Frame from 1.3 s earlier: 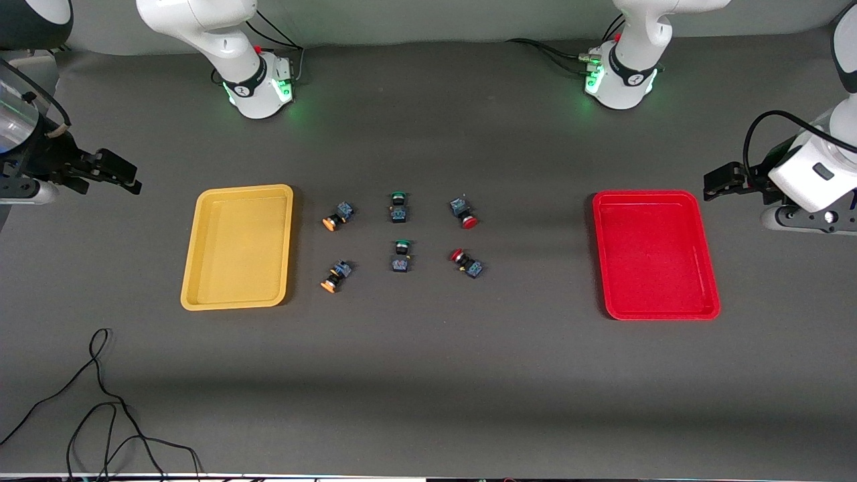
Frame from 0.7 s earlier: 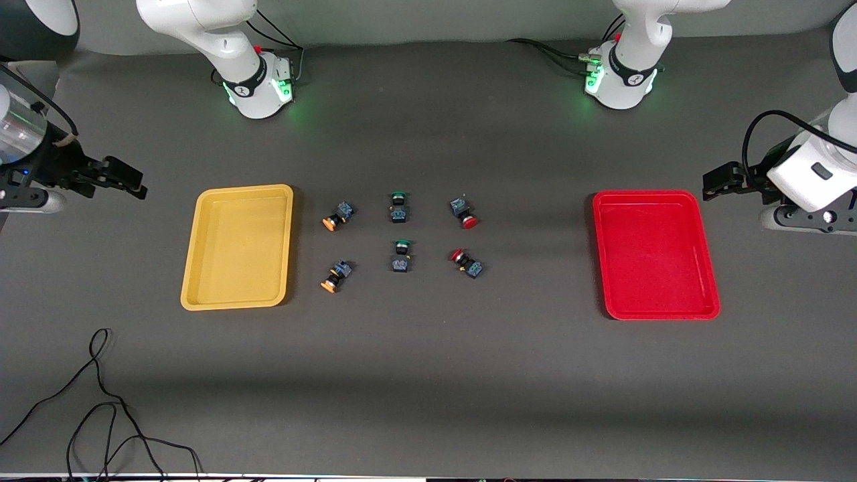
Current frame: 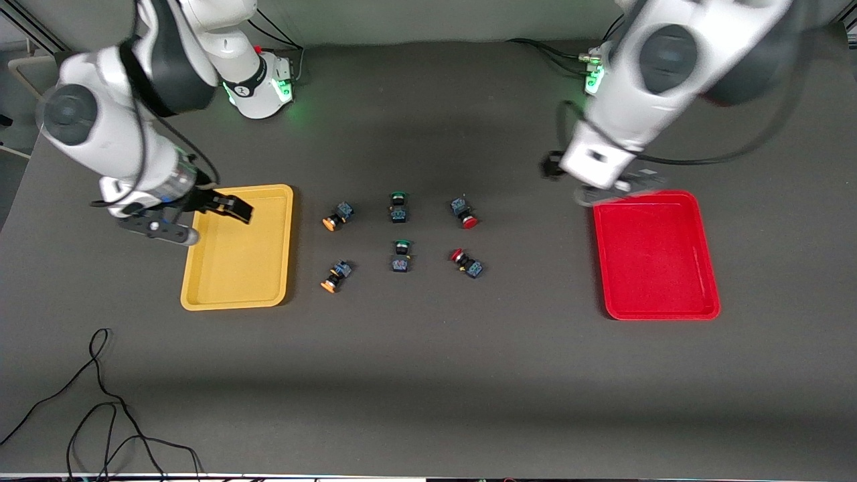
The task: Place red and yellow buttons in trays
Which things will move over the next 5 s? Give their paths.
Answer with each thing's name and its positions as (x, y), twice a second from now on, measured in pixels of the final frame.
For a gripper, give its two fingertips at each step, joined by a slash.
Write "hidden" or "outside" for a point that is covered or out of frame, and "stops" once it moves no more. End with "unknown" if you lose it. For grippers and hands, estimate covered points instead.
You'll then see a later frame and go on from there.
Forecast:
yellow-capped push button: (339, 216) (339, 216) (339, 216) (339, 216) (339, 216) (339, 216) (333, 214) (273, 211) (240, 212) (242, 218) (244, 221)
red-capped push button: (463, 212) hidden hidden hidden hidden hidden hidden hidden (644, 227) (635, 243) (631, 250)
robot's left gripper: (556, 178)/(602, 167) (464, 167)/(500, 148) (449, 194)/(481, 176) (448, 213)/(477, 197) (452, 217)/(476, 204) (458, 221)/(471, 213) (497, 214)/(514, 208) (623, 209)/(642, 206) (630, 240)/(647, 240) (624, 253)/(651, 253) (644, 246)/(686, 243)
robot's right gripper: (208, 210)/(247, 220) (269, 214)/(303, 228) (291, 223)/(321, 239) (315, 213)/(343, 230) (320, 209)/(347, 226) (332, 215)/(350, 226) (332, 214)/(343, 221) (280, 203)/(293, 211) (216, 212)/(229, 219) (238, 220)/(249, 226) (235, 220)/(254, 231)

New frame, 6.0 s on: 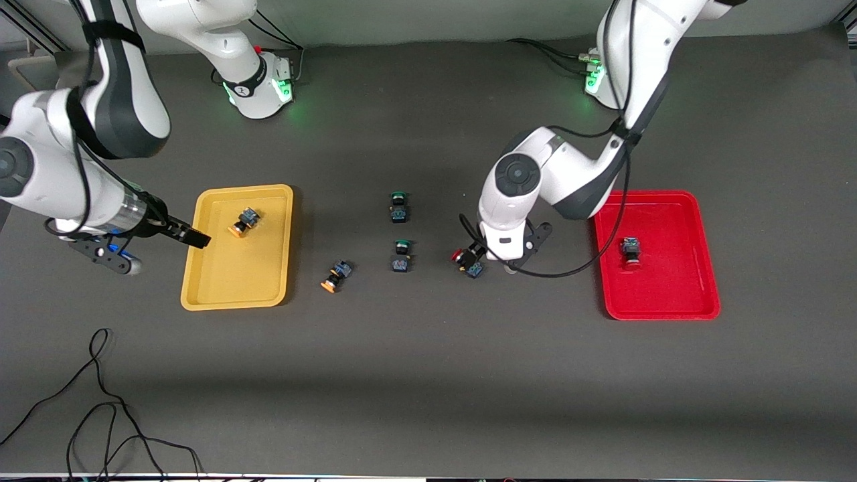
yellow-capped push button: (336, 276) (336, 276) (336, 276) (336, 276) (336, 276) (325, 274) (274, 265) (216, 255) (237, 264) stops
red-capped push button: (467, 262) (467, 262) (467, 262) (485, 263) (580, 253) (657, 249) (674, 251) stops
robot's left gripper: (475, 259)/(499, 232) (469, 273)/(489, 246) (467, 277)/(483, 256) (479, 285)/(490, 273) (572, 265)/(589, 259) (675, 256)/(692, 255) (663, 257)/(679, 258) (678, 259)/(718, 261) (715, 239)/(765, 241) (729, 215)/(784, 216) (716, 205)/(772, 207)
robot's right gripper: (173, 223)/(207, 241) (228, 227)/(263, 248) (278, 254)/(309, 276) (312, 260)/(340, 280) (324, 265)/(347, 281) (331, 272)/(340, 279) (265, 260)/(276, 267) (209, 258)/(220, 263) (236, 263)/(245, 268) (236, 261)/(250, 269) (220, 261)/(247, 277)

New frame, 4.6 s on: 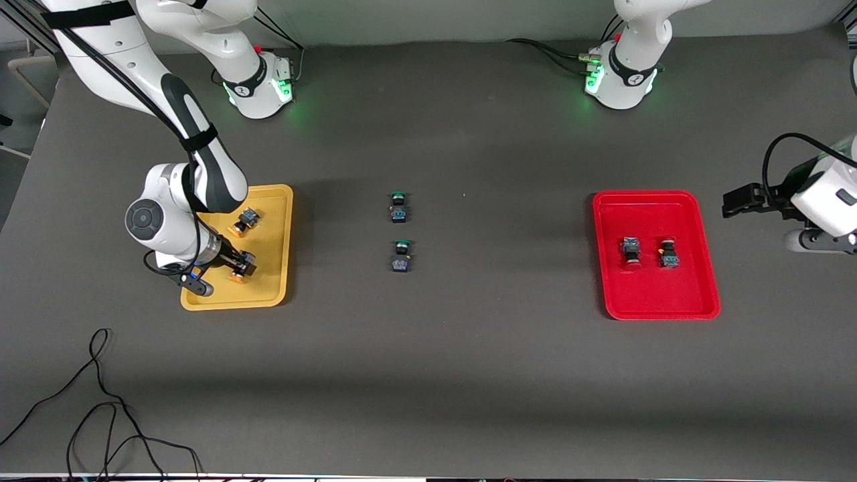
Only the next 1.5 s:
robot's left gripper: (728, 213)/(783, 214) (714, 204)/(771, 206) stops
robot's right gripper: (234, 260)/(251, 270) (213, 262)/(239, 278) (152, 229)/(185, 243) (102, 180)/(147, 184)

